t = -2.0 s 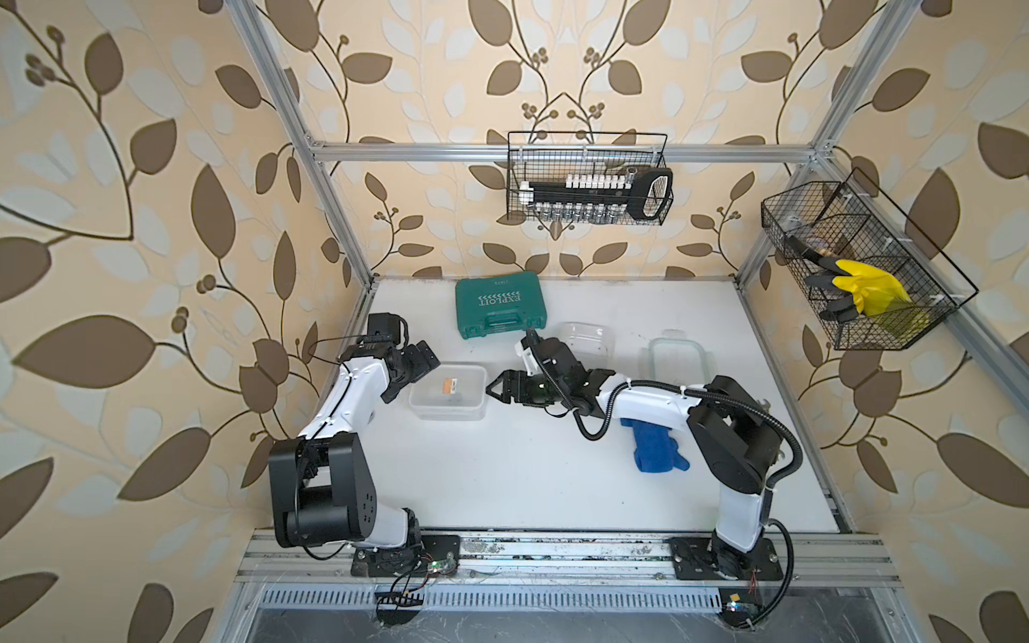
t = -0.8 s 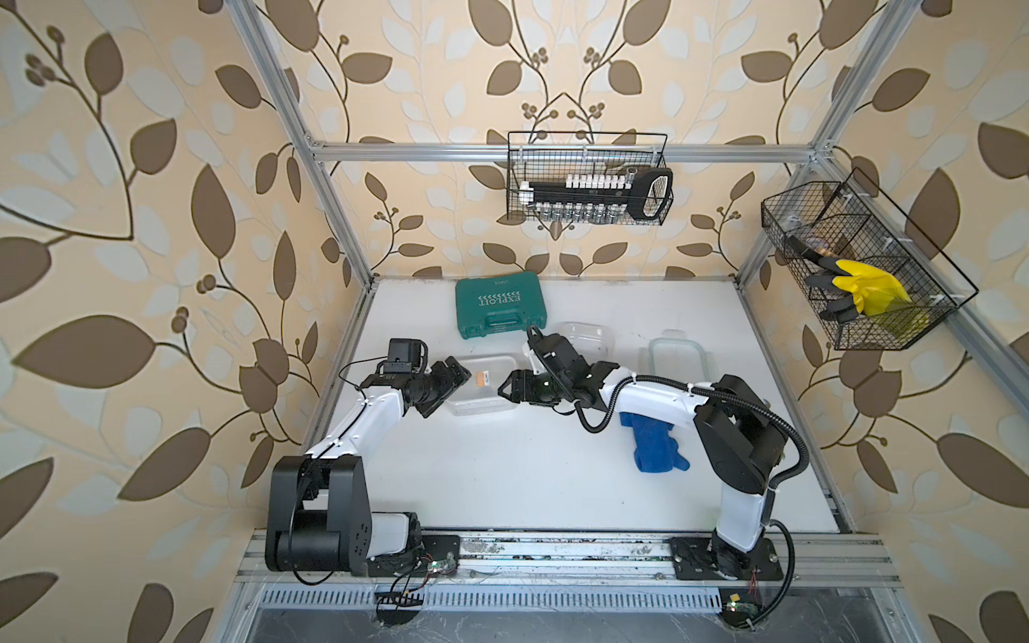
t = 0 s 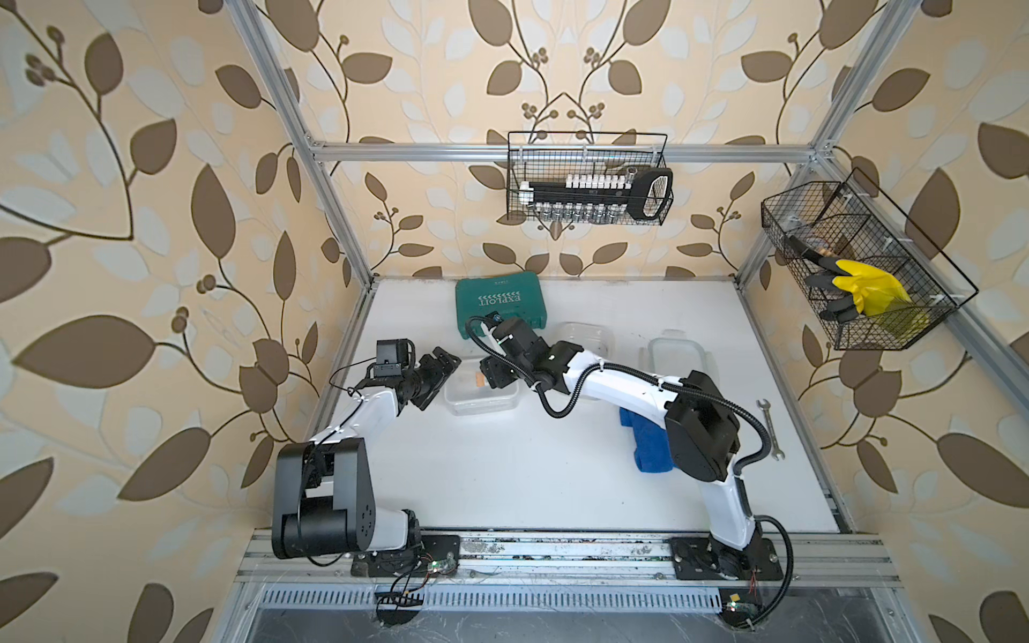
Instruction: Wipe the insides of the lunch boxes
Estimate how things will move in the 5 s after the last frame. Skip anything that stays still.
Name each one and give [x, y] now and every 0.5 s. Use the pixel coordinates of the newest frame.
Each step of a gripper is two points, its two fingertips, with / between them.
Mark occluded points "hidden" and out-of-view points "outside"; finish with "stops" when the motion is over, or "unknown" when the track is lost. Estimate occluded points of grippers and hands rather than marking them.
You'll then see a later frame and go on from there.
clear lunch box with orange sticker: [482, 386] [485, 382] [489, 381] [490, 379] [489, 379] [489, 381] [487, 384] [489, 386] [493, 388] [496, 393] [499, 404]
robot's left gripper: [437, 388]/[458, 360] [455, 378]/[465, 356] [458, 379]/[465, 356] [459, 369]/[462, 356] [458, 370]/[463, 358] [457, 369]/[463, 358] [451, 373]/[459, 363] [450, 371]/[460, 362] [460, 371]/[471, 364] [459, 375]/[471, 370] [443, 386]/[461, 379]
robot's right gripper: [483, 367]/[507, 354] [495, 374]/[512, 363] [499, 380]/[517, 372] [497, 379]/[513, 372] [498, 380]/[509, 375] [497, 380]/[506, 376] [492, 383]/[500, 380] [493, 383]/[499, 380] [503, 380]/[507, 378] [505, 384]/[508, 382] [497, 393]/[510, 384]

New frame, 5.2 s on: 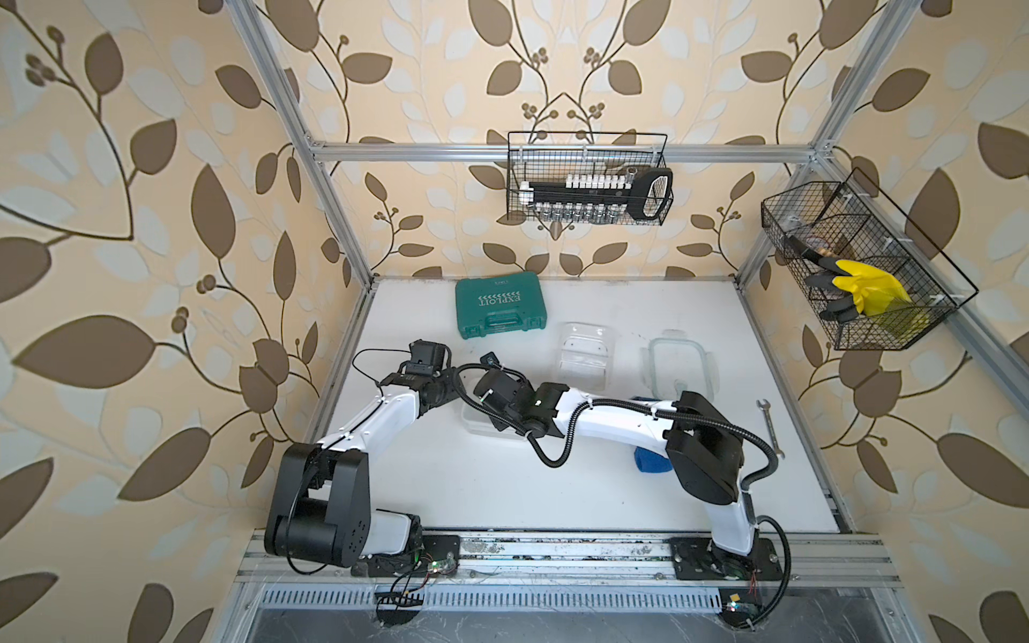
clear lunch box with orange sticker: [500, 408] [524, 407] [518, 405] [499, 402] [485, 401] [484, 402] [485, 403] [487, 403] [485, 403] [481, 404] [474, 406]
robot's left gripper: [431, 396]/[458, 384] [456, 377]/[491, 363] [480, 387]/[516, 379] [477, 389]/[514, 382] [455, 399]/[494, 389] [464, 390]/[502, 380] [470, 386]/[506, 377] [478, 380]/[506, 372] stops
robot's right gripper: [493, 404]/[516, 390] [543, 414]/[569, 411] [539, 414]/[562, 415] [517, 402]/[537, 402] [504, 392]/[526, 392] [524, 393]/[543, 403] [518, 385]/[529, 399] [516, 388]/[522, 403] [517, 384]/[519, 398] [515, 382]/[517, 396] [508, 386]/[509, 396]

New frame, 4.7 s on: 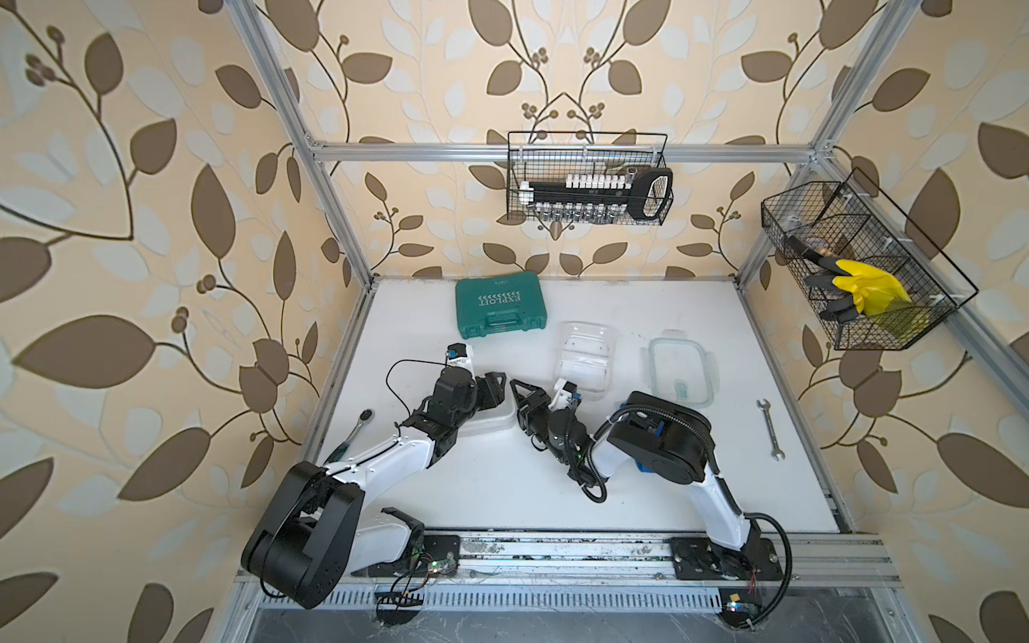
clear lunch box with orange sticker: [479, 405] [471, 407] [467, 410] [474, 412] [485, 413] [495, 416] [506, 418] [512, 421] [503, 423] stops
robot's left gripper: [484, 383]/[505, 378] [482, 385]/[502, 380] [484, 390]/[500, 385] [479, 397]/[502, 388] [447, 412]/[485, 396] [445, 447]/[481, 426] [466, 450]/[495, 422] [478, 452]/[504, 422] [466, 408]/[489, 378] [466, 369]/[488, 341] [456, 434]/[472, 400]
robot's right gripper: [512, 382]/[513, 395] [504, 389]/[504, 396] [507, 391]/[507, 394] [513, 392]/[513, 394] [532, 383]/[534, 394] [548, 382]/[558, 399] [558, 395]/[579, 409] [508, 372]/[528, 370] [509, 408]/[528, 406] [511, 406]/[532, 407] [512, 395]/[536, 391]

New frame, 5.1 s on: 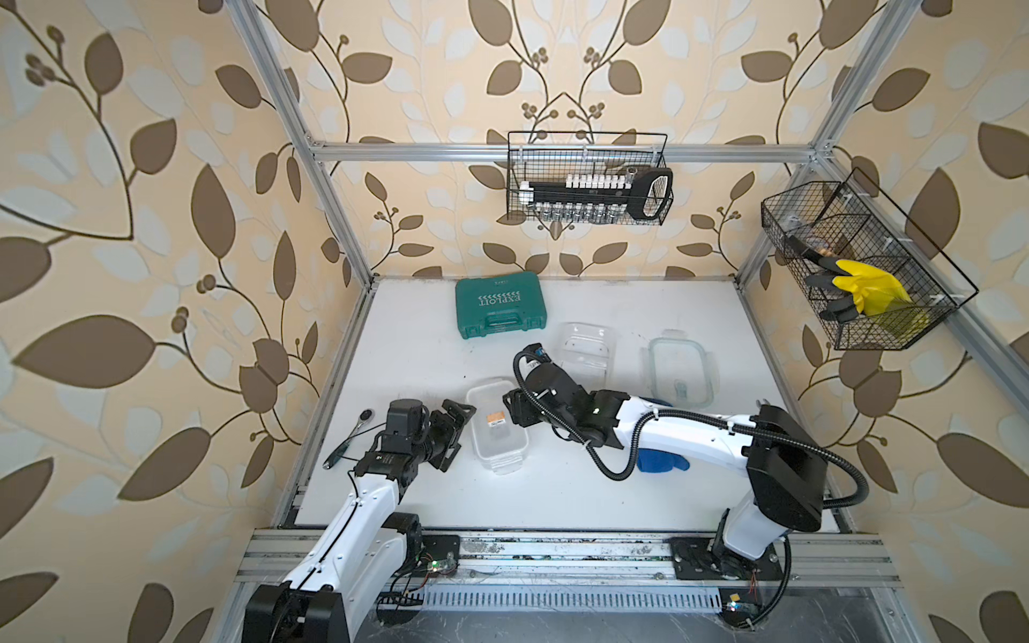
clear lunch box with orange sticker: [497, 424] [500, 424] [505, 420] [506, 420] [508, 418] [508, 416] [510, 412] stops
robot's left gripper: [458, 443]/[473, 409] [473, 422]/[483, 393] [475, 391]/[486, 364] [474, 427]/[483, 395] [478, 428]/[482, 397] [483, 427]/[488, 397] [483, 420]/[489, 393] [486, 414]/[493, 395] [487, 410]/[492, 392] [483, 409]/[489, 389] [488, 418]/[493, 394]
robot's right gripper: [505, 398]/[528, 392] [502, 415]/[520, 408] [506, 416]/[527, 408] [501, 408]/[523, 399] [504, 413]/[514, 407] [505, 411]/[512, 408] [505, 409]/[510, 408] [507, 404]/[509, 403] stops

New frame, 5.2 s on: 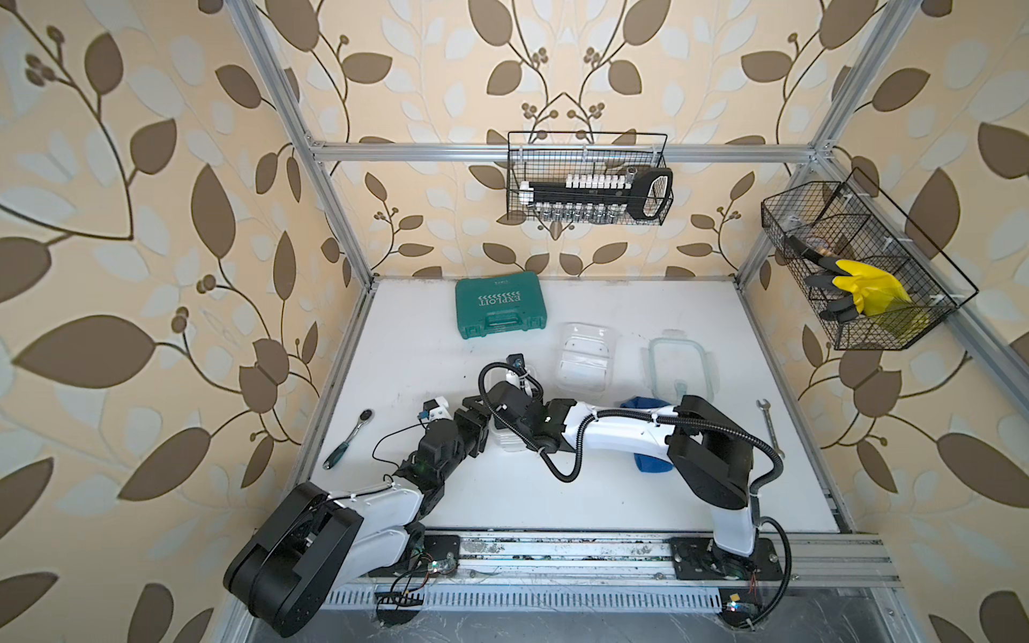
robot's left gripper: [489, 419]/[493, 394] [489, 412]/[492, 403] [483, 416]/[488, 408] [482, 415]/[489, 408] [481, 415]/[489, 408] [478, 415]/[487, 409] [476, 426]/[479, 424] [444, 423]/[476, 401] [468, 400]/[505, 386] [466, 380]/[505, 368] [473, 390]/[511, 381]
robot's right gripper: [509, 398]/[510, 397] [509, 394]/[510, 393] [505, 398]/[506, 397] [505, 398]/[506, 398] [505, 398]/[506, 398] [502, 395]/[503, 395] [497, 396]/[498, 396] [503, 407]/[519, 403] [553, 416]/[570, 419] [543, 404]/[560, 409] [540, 413]/[556, 419]

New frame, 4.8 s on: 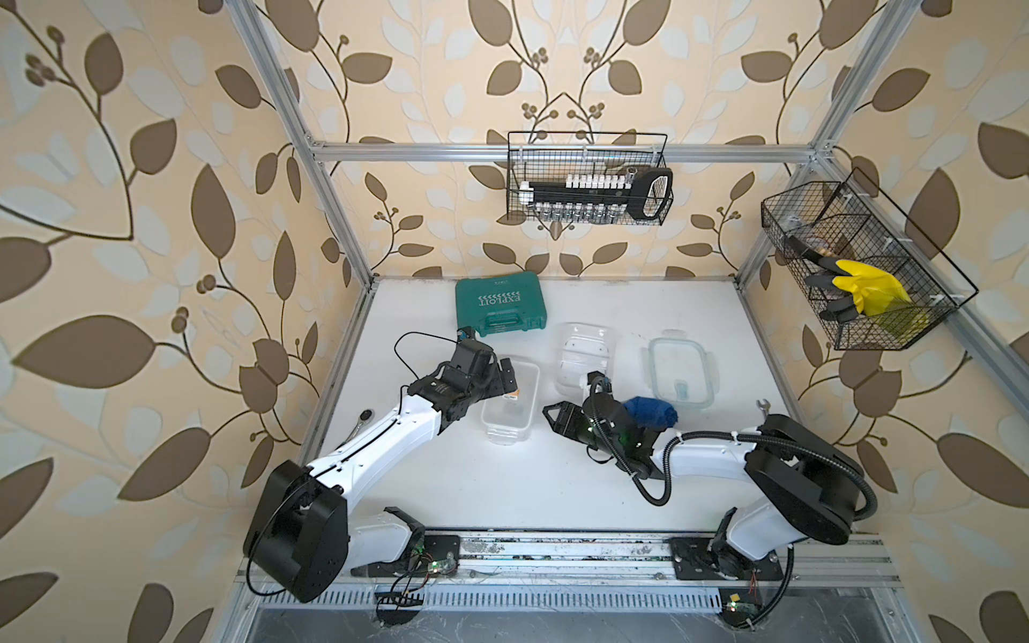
robot's left gripper: [473, 380]/[511, 371] [477, 399]/[513, 388] [479, 414]/[512, 401] [479, 426]/[509, 411] [459, 404]/[494, 388] [474, 386]/[512, 376] [483, 392]/[510, 384] [493, 386]/[511, 381] [498, 384]/[512, 379] [503, 384]/[511, 381] [509, 384]/[514, 382]
robot's right gripper: [545, 410]/[560, 416] [535, 405]/[550, 411] [522, 395]/[535, 401] [513, 392]/[526, 397] [519, 388]/[535, 393] [540, 403]/[553, 413] [532, 400]/[539, 411] [526, 399]/[530, 411] [521, 396]/[524, 409] stops

